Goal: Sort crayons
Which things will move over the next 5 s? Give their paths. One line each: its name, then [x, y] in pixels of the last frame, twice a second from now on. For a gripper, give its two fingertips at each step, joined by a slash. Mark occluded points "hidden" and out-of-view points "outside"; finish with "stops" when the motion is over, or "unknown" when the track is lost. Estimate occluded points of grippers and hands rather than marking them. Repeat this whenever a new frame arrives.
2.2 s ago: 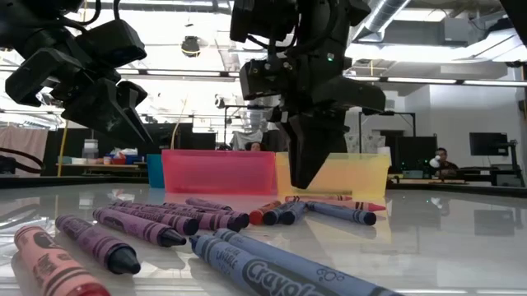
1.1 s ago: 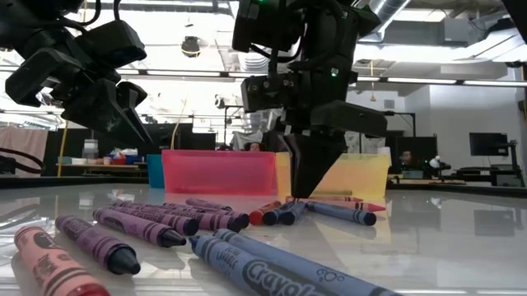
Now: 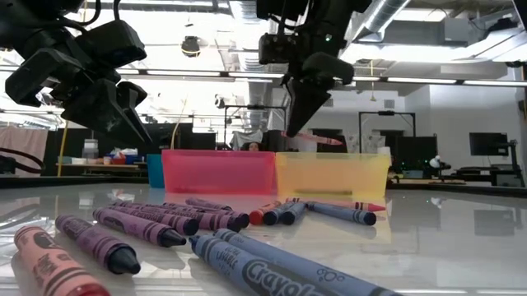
robot's right gripper: [292, 147]/[292, 146] [289, 144]/[289, 144] [286, 139]/[287, 139] [296, 158]/[296, 158] [303, 178]/[304, 178] [303, 175]/[306, 174] [275, 131]/[277, 132] [223, 95]/[225, 99] [264, 94]/[264, 98] [321, 201]/[325, 199] [322, 213]/[326, 211]

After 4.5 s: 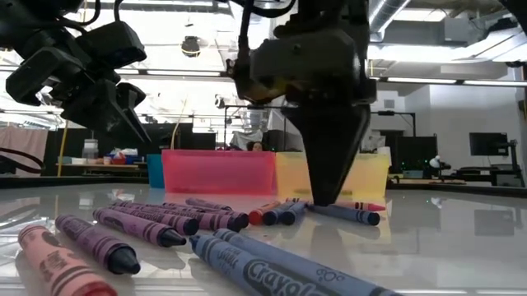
blue crayon: [343, 213] [339, 212] [334, 211] [360, 212] [362, 212] [362, 207] [362, 183] [337, 147] [278, 133] [211, 108] [227, 128]
orange crayon: [265, 212] [264, 212] [263, 212] [262, 212] [260, 212] [254, 212] stops
robot's right gripper: [321, 201]/[325, 199] [322, 213]/[326, 211] [315, 211]/[319, 209] [338, 215]/[344, 212] [327, 222]/[332, 218] [327, 235]/[331, 233] [333, 224]/[333, 224] [323, 163]/[323, 163] [273, 141]/[273, 141] [209, 111]/[209, 111] [218, 101]/[218, 101]

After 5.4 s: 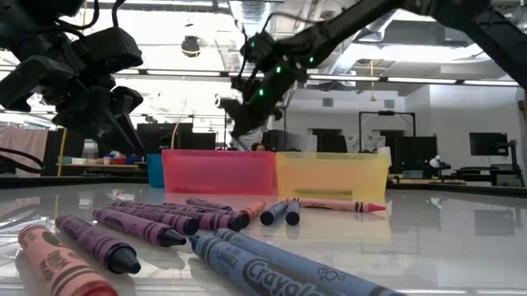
robot's right gripper: [234, 128]/[234, 128] [237, 160]/[238, 160] [242, 167]/[245, 167] [245, 151]/[249, 151] [275, 124]/[278, 127] [273, 86]/[266, 91] [278, 137]/[267, 135] [301, 155]/[282, 154] [296, 158]/[267, 155] [302, 179]/[273, 174] [330, 220]/[300, 213]

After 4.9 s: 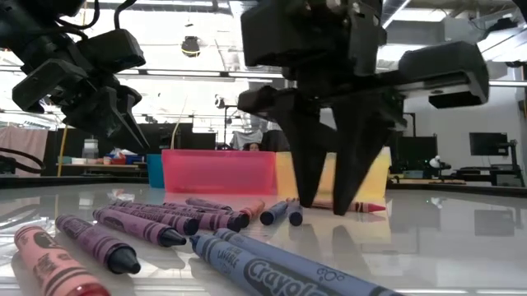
blue crayon: [295, 213] [288, 213] [285, 213] [285, 213] [285, 213] [288, 213] [291, 213] [285, 211] [287, 206] [275, 147] [252, 135]
blue crayon: [275, 212] [272, 212] [270, 212] [270, 212] [270, 212] [269, 212] [268, 212] [252, 208] [254, 209] stops
orange crayon: [252, 212] [252, 212] [252, 212] [252, 212] [252, 212] [252, 212] [251, 212] [235, 209] stops
robot's right gripper: [330, 219]/[300, 212] [330, 221]/[300, 213] [314, 217]/[284, 207] [291, 211]/[267, 202] [294, 212]/[271, 204] [297, 214]/[275, 205] [316, 235]/[292, 225] [312, 235]/[301, 230] [309, 222]/[308, 222] [293, 160]/[292, 160] [264, 143]/[263, 143]

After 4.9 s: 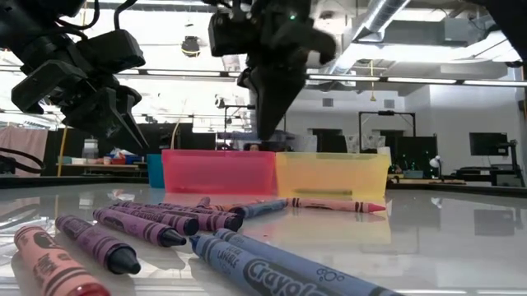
blue crayon: [256, 136] [236, 129] [231, 126] hidden hidden hidden hidden hidden hidden hidden hidden
robot's right gripper: [268, 144]/[268, 144] [243, 134]/[243, 134] [228, 129]/[228, 129] [238, 143]/[238, 143] [245, 164]/[245, 164] [246, 169]/[249, 168] [250, 117]/[253, 120] [285, 115]/[280, 119] [280, 162]/[268, 163] [279, 194]/[267, 192] [267, 203]/[255, 199]

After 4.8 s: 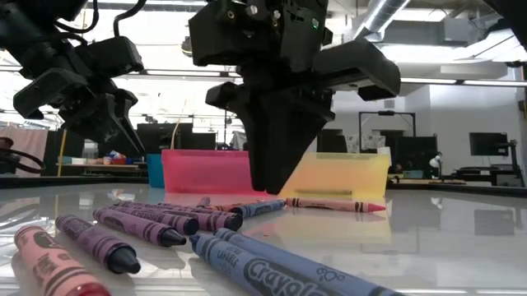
blue crayon: [259, 209] [264, 208] [269, 208] [274, 207] [262, 181] [249, 155] [237, 129] [227, 127] [239, 136] hidden hidden
orange crayon: [233, 208] [228, 207] [223, 206] [218, 206] stops
robot's right gripper: [269, 194]/[257, 191] [276, 229]/[264, 225] [273, 228]/[269, 226] [274, 230]/[273, 230] [284, 192]/[284, 191] [268, 161]/[267, 160] [240, 135]/[240, 135] [229, 131]/[229, 131] [238, 136]/[238, 136] [244, 154]/[245, 154] [243, 158]/[245, 158]

